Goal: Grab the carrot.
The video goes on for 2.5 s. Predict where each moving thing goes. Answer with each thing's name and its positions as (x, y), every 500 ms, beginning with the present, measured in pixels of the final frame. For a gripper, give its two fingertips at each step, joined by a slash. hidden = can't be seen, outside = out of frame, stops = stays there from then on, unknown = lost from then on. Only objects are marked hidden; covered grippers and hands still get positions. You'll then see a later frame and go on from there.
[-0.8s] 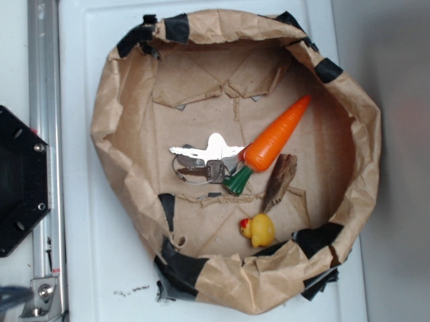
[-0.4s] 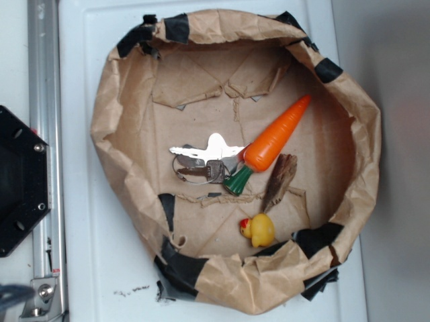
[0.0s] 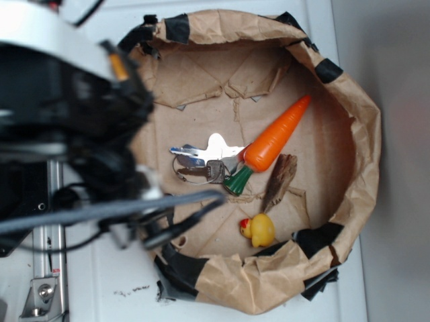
orange toy carrot: (269, 144) (269, 144) (269, 144) (265, 149) (243, 171) (239, 138)
brown piece of wood: (280, 182) (281, 183) (283, 188) (281, 195) (265, 211) (265, 211)
robot's right gripper: (109, 111)/(138, 194) (207, 118)/(250, 170) (269, 118)/(307, 162) (273, 137)/(300, 171) (269, 157)/(283, 200) (276, 118)/(286, 175)

